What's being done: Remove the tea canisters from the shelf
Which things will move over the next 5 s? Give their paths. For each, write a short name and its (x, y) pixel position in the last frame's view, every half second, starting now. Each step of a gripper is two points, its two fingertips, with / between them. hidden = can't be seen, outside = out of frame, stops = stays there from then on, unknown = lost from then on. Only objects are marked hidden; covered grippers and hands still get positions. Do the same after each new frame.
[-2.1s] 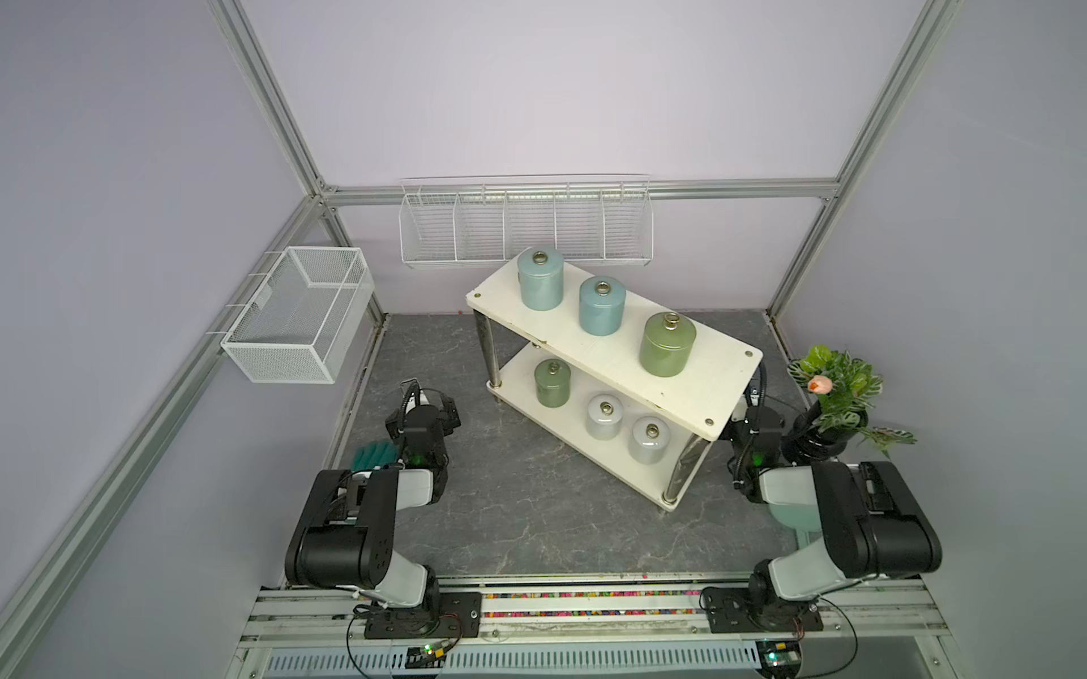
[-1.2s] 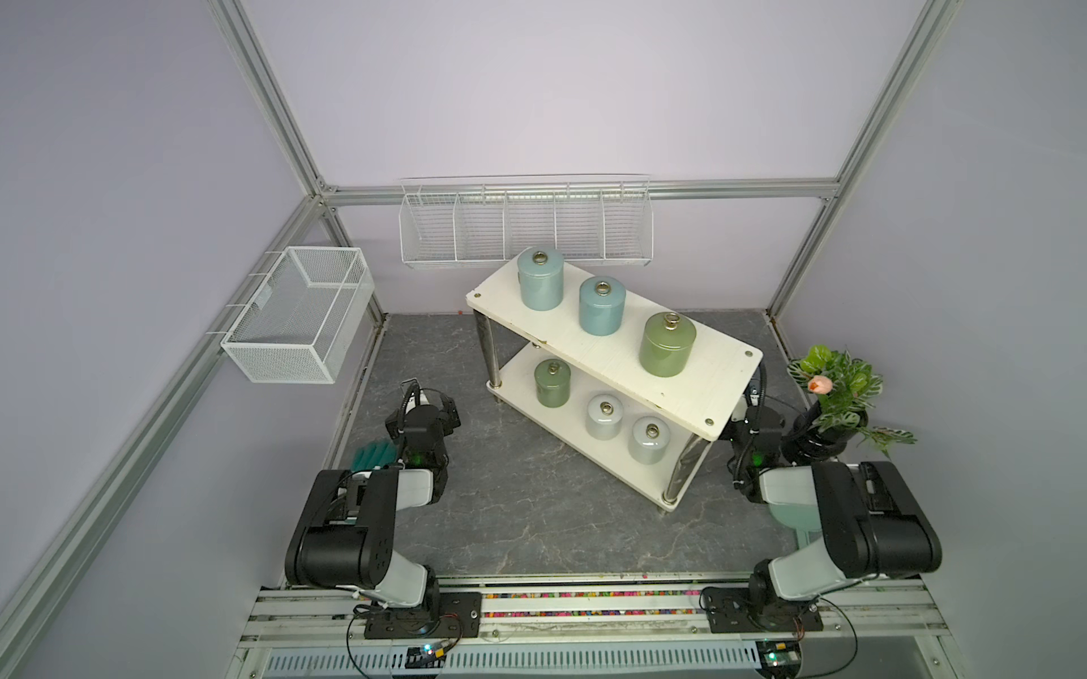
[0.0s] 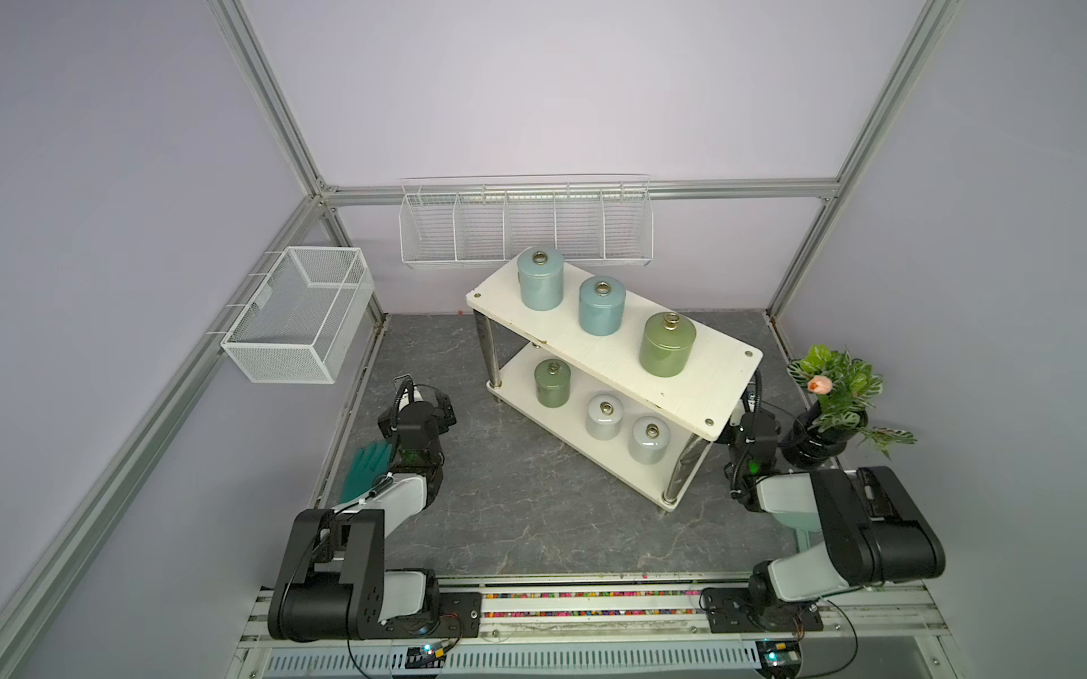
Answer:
robot's left gripper: (392, 409)/(436, 395) (396, 410)/(440, 397) (399, 408)/(441, 394) (400, 401)/(443, 386) (405, 395)/(448, 380) (409, 392)/(451, 378) (411, 392)/(453, 378) (413, 387)/(455, 374) stops
robot's right gripper: (716, 403)/(754, 407) (716, 403)/(754, 406) (739, 404)/(782, 413) (767, 431)/(813, 450) (770, 430)/(818, 448) (798, 387)/(852, 409) (795, 339)/(854, 354) (755, 349)/(813, 353) (726, 367)/(780, 364) (693, 376)/(742, 364) (663, 374)/(707, 357)

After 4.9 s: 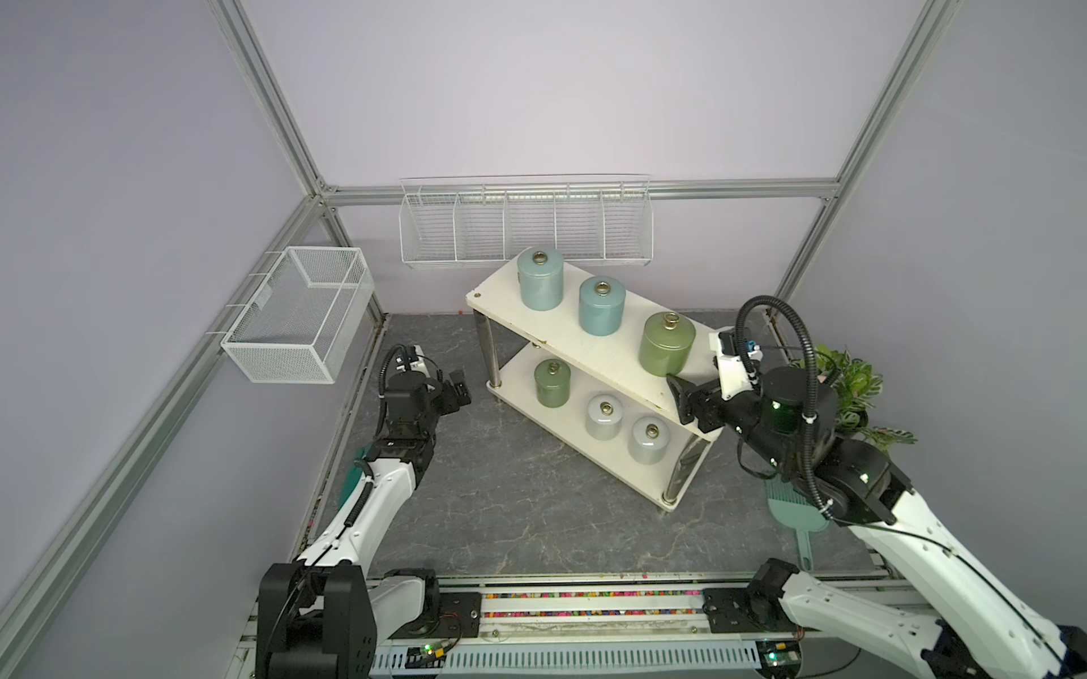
large green tea canister: (668, 343) (662, 338) (662, 338) (662, 338) (662, 336) (666, 334) (660, 334) (644, 339) (626, 344) (581, 361) (542, 384)
robot's right gripper: (668, 376)/(713, 360) (654, 370)/(697, 352) (644, 363)/(686, 344) (632, 350)/(674, 332) (632, 341)/(676, 325) (635, 337)/(674, 324) (630, 339)/(669, 324) (619, 353)/(654, 331) (598, 358)/(629, 332) (560, 374)/(587, 341) (516, 408)/(538, 372)

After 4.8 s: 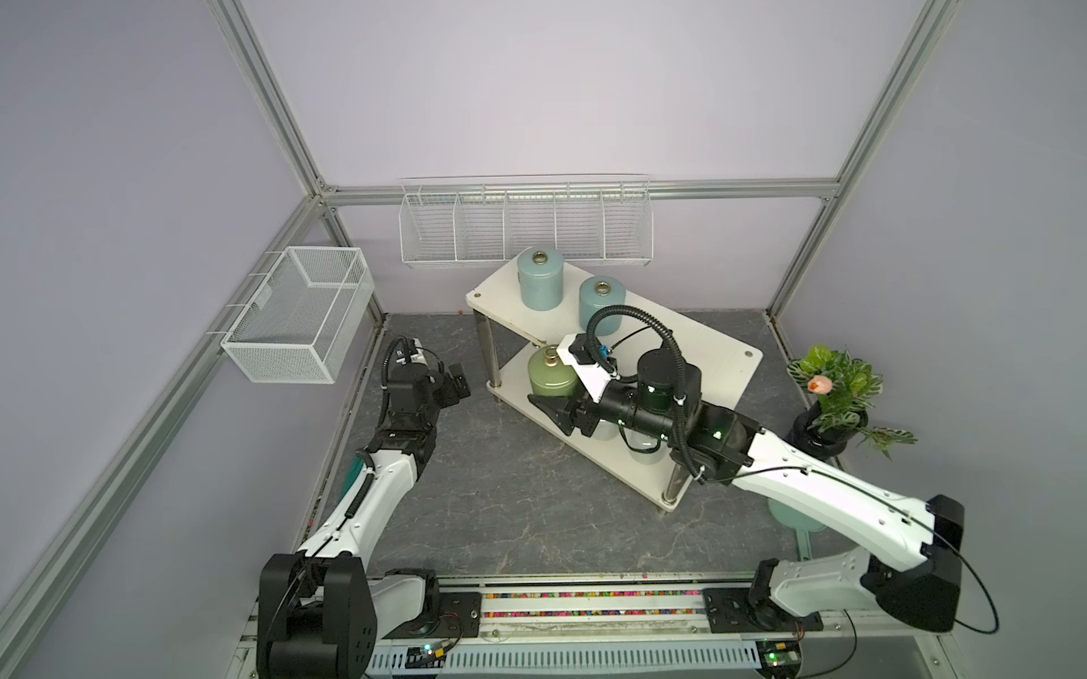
large green tea canister: (554, 375) (525, 397) (516, 415) (510, 434) (509, 457) (512, 481) (513, 487) (516, 487) (510, 485) stops
robot's right gripper: (530, 395)/(554, 360) (503, 420)/(524, 383) (495, 432)/(515, 396) (490, 454)/(509, 422) (494, 475)/(512, 446) (498, 497)/(514, 468) stops

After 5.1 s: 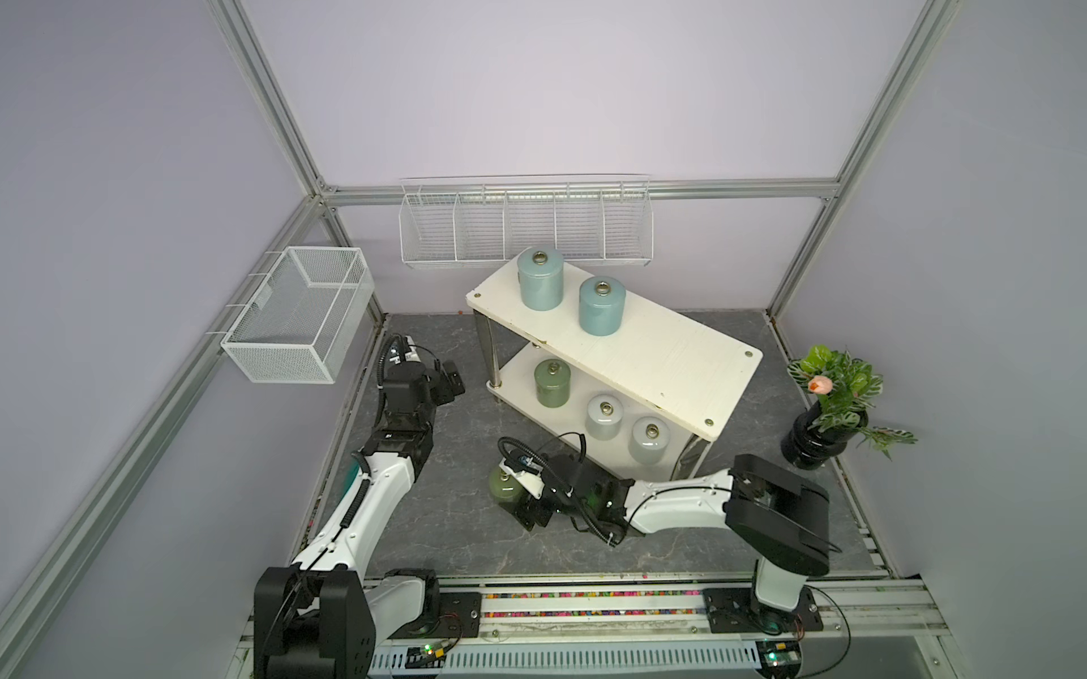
robot's right gripper: (501, 504)/(522, 469) (503, 465)/(531, 424) (539, 346)/(586, 313) (606, 316)/(653, 291) (588, 334)/(628, 308) (577, 329)/(613, 306) (574, 319)/(611, 297) (567, 314)/(604, 292) (559, 309)/(596, 289) stops

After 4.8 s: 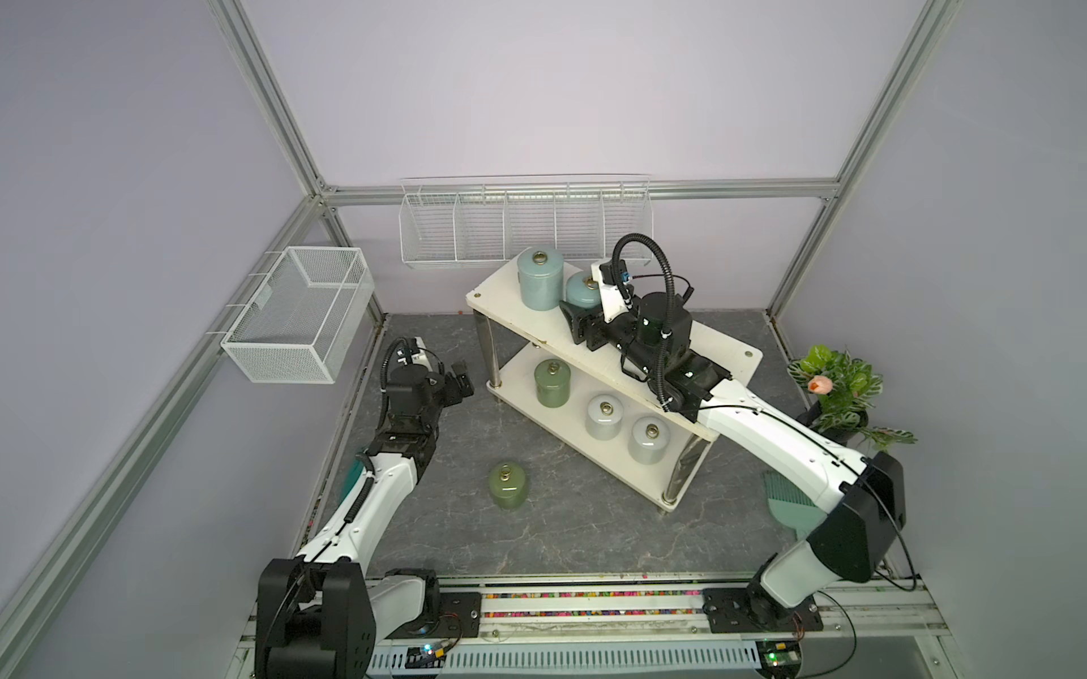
blue tea canister: (588, 299) (593, 310) (598, 321) (570, 358) (548, 396) (546, 435) (555, 455) (556, 474) (554, 491) stops
robot's right gripper: (561, 302)/(595, 285) (564, 310)/(596, 291) (568, 331)/(599, 307) (540, 374)/(565, 341) (522, 418)/(544, 382) (528, 453)/(546, 415) (536, 478)/(554, 442) (538, 495)/(557, 463) (539, 507)/(557, 478) (534, 513)/(553, 486) (527, 513)/(551, 484)

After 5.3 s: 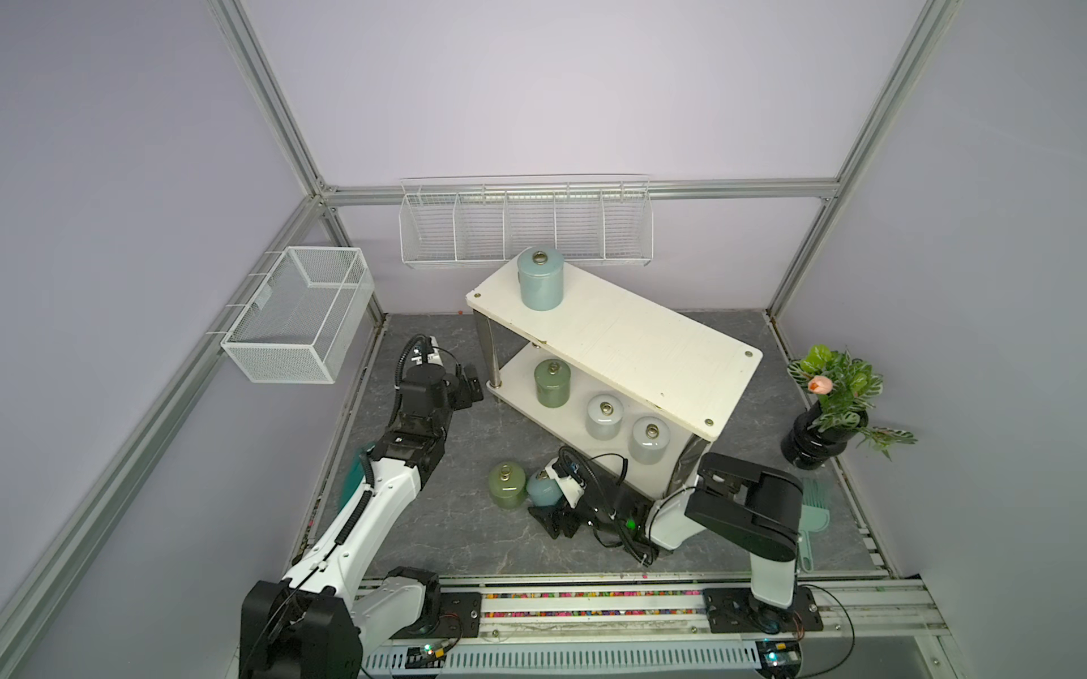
robot's left gripper: (426, 377)/(471, 367) (426, 377)/(471, 367) (425, 377)/(471, 367) (422, 374)/(468, 364) (423, 373)/(469, 363) (423, 371)/(469, 362) (423, 370)/(469, 361) (427, 370)/(473, 362) (435, 364)/(481, 358) (444, 324)/(492, 329) (487, 298)/(527, 317)
robot's right gripper: (529, 510)/(551, 485) (528, 504)/(548, 480) (528, 498)/(551, 473) (527, 501)/(554, 471) (533, 500)/(558, 474) (534, 523)/(559, 491) (537, 512)/(563, 479) (536, 492)/(566, 455) (530, 467)/(564, 423) (559, 405)/(604, 367) (611, 354)/(663, 332)

